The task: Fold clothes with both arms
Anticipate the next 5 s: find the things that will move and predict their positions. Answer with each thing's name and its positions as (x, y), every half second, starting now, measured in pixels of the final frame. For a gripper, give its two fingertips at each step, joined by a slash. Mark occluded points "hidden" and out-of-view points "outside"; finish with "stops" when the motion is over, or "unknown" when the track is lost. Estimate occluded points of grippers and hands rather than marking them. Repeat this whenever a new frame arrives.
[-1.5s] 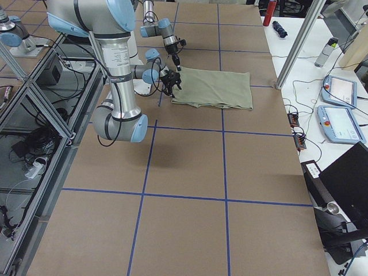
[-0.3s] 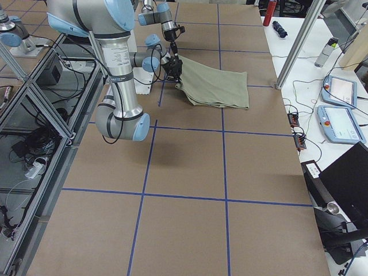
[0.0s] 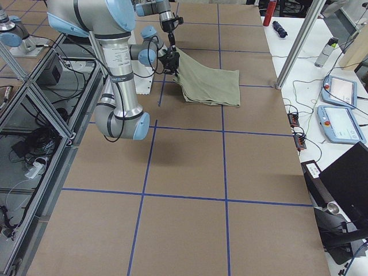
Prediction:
olive green garment: (205, 83) (202, 82) (199, 82) (196, 81) (197, 81) (198, 81) stops
robot's left gripper: (173, 48)/(174, 48) (168, 36)/(169, 36) (179, 54)/(179, 54) (194, 57)/(194, 57) (207, 56)/(207, 56) (211, 61)/(211, 61) (211, 61)/(211, 63) (215, 54)/(214, 59) (218, 49)/(217, 55) stops
robot's right gripper: (175, 71)/(175, 72) (168, 62)/(167, 63) (180, 71)/(180, 72) (195, 77)/(194, 78) (201, 80)/(201, 81) (207, 83)/(206, 83) (211, 84)/(210, 85) (208, 74)/(204, 83) (201, 78)/(198, 87) (211, 85)/(208, 92) (229, 95)/(227, 102)

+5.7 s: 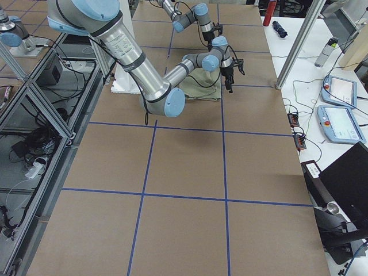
robot's left gripper: (214, 53)/(213, 59) (208, 60)/(206, 67) (208, 63)/(206, 70) (217, 60)/(216, 68) (227, 54)/(227, 62) (230, 39)/(228, 46) (232, 7)/(226, 14) outside outside outside outside
robot's right gripper: (232, 84)/(231, 93) (231, 82)/(230, 91) (231, 82)/(230, 91) (231, 83)/(230, 92) (231, 84)/(229, 93) (231, 86)/(231, 96) (231, 99)/(236, 109) (225, 135)/(232, 151) (199, 168)/(202, 187) (192, 172)/(193, 192) (190, 173)/(191, 193)

